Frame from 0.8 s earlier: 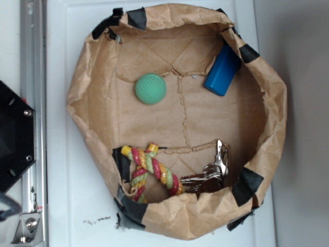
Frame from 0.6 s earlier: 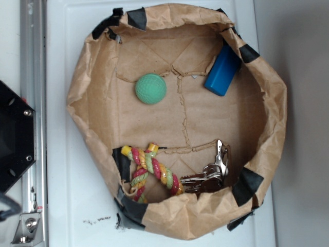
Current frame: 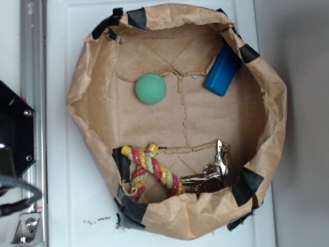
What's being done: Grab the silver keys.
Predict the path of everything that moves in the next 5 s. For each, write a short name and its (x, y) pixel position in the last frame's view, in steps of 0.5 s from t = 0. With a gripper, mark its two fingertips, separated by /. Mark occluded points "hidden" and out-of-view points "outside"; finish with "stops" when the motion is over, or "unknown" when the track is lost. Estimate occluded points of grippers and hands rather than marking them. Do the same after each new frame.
black gripper: outside (46, 87)/(48, 151) (95, 95)/(93, 157) (168, 97)/(165, 161) (182, 98)/(180, 162) (193, 99)/(190, 160) (204, 100)/(199, 158) (208, 102)/(203, 155) (205, 103)/(205, 151) (200, 111)/(206, 155) (203, 123)/(209, 165)

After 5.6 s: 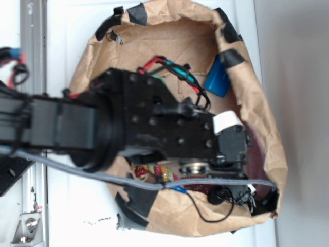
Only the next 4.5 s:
silver keys: (208, 172) (208, 172) (208, 172) hidden hidden (199, 161) hidden hidden (198, 129) (186, 131)
black gripper: (208, 139)/(212, 178) (207, 137)/(213, 178) (207, 136)/(213, 178) (209, 149)/(213, 176) (211, 164)/(212, 172) (211, 154)/(212, 163) (218, 105)/(221, 114) (194, 80)/(197, 88) (195, 100)/(197, 109) (188, 116)/(188, 126)

